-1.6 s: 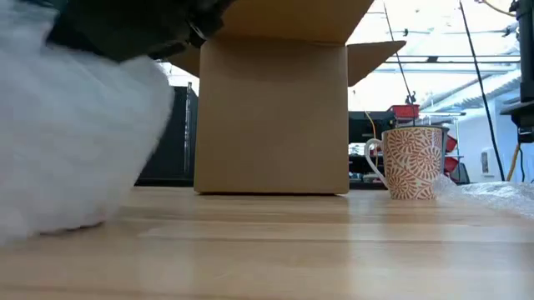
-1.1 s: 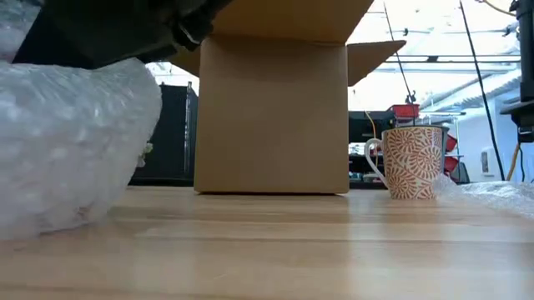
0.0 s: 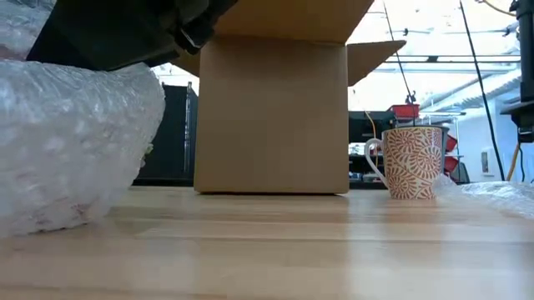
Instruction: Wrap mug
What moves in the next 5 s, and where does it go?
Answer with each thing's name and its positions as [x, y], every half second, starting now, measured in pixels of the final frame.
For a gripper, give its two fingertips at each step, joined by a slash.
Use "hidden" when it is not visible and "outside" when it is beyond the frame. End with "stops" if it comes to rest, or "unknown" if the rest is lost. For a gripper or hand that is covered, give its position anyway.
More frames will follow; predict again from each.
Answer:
bubble-wrapped bundle: [63, 133] [63, 135] [63, 134] [63, 125] [67, 126] [74, 127] [75, 127] [74, 130] [73, 132] [72, 128] [70, 124]
left gripper: outside outside [4, 71]/[47, 71] [4, 71]/[50, 71] [8, 69]/[54, 71] [18, 67]/[64, 71] [17, 65]/[60, 67] outside outside outside outside
right gripper: [22, 68]/[35, 73] [26, 74]/[40, 78] [61, 68]/[75, 70] [226, 32]/[225, 33] [344, 101]/[301, 99] [286, 157]/[260, 130] [98, 40]/[144, 53] [59, 27]/[115, 52] [51, 31]/[105, 57] [55, 19]/[108, 48] [59, 7]/[112, 39]

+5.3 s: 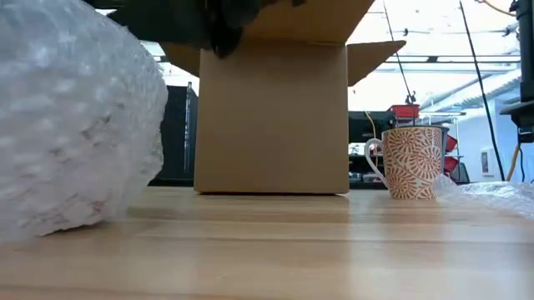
bubble-wrapped bundle: [67, 118] [70, 128] [70, 129] [71, 130] [72, 132] [72, 130] [72, 125] [72, 123] [71, 122] [70, 120] [68, 118]
right gripper: [75, 0]/[108, 17] [49, 27]/[100, 54] [52, 27]/[101, 54] [58, 28]/[104, 52] [64, 29]/[107, 51] [83, 21]/[111, 35] [55, 16]/[98, 37] [39, 18]/[90, 47] [46, 19]/[92, 48] stops

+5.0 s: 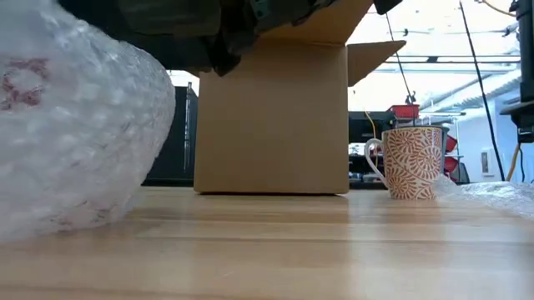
bubble-wrapped bundle: [68, 118] [68, 117] [68, 117] [68, 117] [68, 117] [71, 122] [74, 127] [71, 138] [73, 138] [71, 122] [113, 25]
left gripper: outside outside outside outside outside outside [25, 65]/[88, 68] [36, 93]/[108, 91] [50, 109]/[123, 104] [43, 84]/[118, 87] outside
right gripper: [46, 20]/[93, 48] [46, 20]/[93, 48] [46, 20]/[93, 48] [46, 20]/[93, 48] [48, 20]/[95, 48] [53, 19]/[97, 48] [74, 24]/[108, 47] [122, 33]/[134, 45] [208, 12]/[217, 18] [266, 4]/[276, 7] [292, 0]/[302, 2]

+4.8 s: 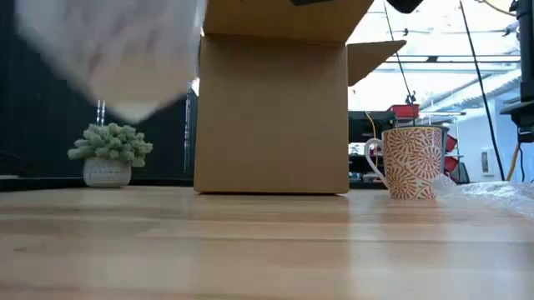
left gripper: outside outside outside outside outside outside outside outside outside [0, 173]/[27, 171] [44, 205]/[80, 192]
right gripper: [292, 0]/[302, 2] outside outside [355, 39]/[364, 49] [417, 82]/[428, 94] [428, 75]/[440, 88] [426, 74]/[439, 88] [425, 73]/[437, 87] outside outside outside

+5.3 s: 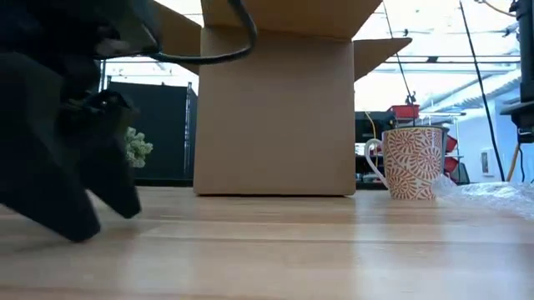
bubble wrap sheet: [496, 196] [496, 196] [437, 186] [391, 187] [395, 237] [389, 240] [373, 218] [358, 197] [342, 175] [300, 158] [275, 243]
left gripper: [88, 238]/[133, 214] [217, 180]/[207, 173] [261, 136]/[246, 140] [300, 98]/[281, 116] [321, 89]/[300, 127] [259, 218]/[250, 209] [251, 173]/[241, 179] [242, 128]/[233, 150] [234, 83]/[224, 120] [138, 192]/[154, 179] [121, 183]/[138, 179]
right gripper: outside outside outside [385, 187]/[372, 179] [398, 139]/[389, 132] [461, 189]/[454, 182] outside outside outside outside outside

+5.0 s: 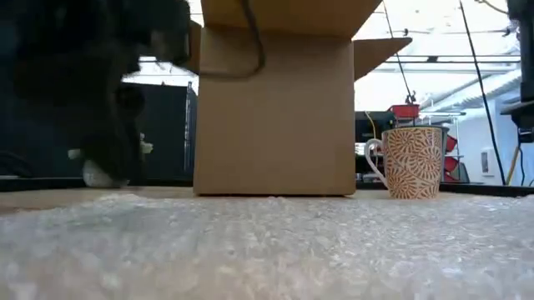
red patterned mug: [410, 163] [410, 163] [410, 163] [410, 163] [410, 163] [410, 163] [418, 163] [426, 163] [435, 163] [446, 102] [453, 65]
left gripper: [121, 183]/[138, 179] [136, 159]/[153, 165] [138, 156]/[154, 163] [138, 154]/[155, 162] [143, 158]/[165, 161] [125, 157]/[152, 164] [123, 157]/[151, 164] [121, 157]/[150, 164] stops
right gripper: outside [515, 90]/[488, 95] [477, 81]/[457, 86] [429, 81]/[437, 72] [421, 93]/[417, 90] [426, 98]/[421, 94] [431, 124]/[427, 118] [436, 149]/[432, 141] [441, 175]/[437, 165] [461, 110]/[456, 97] [473, 71]/[467, 57]

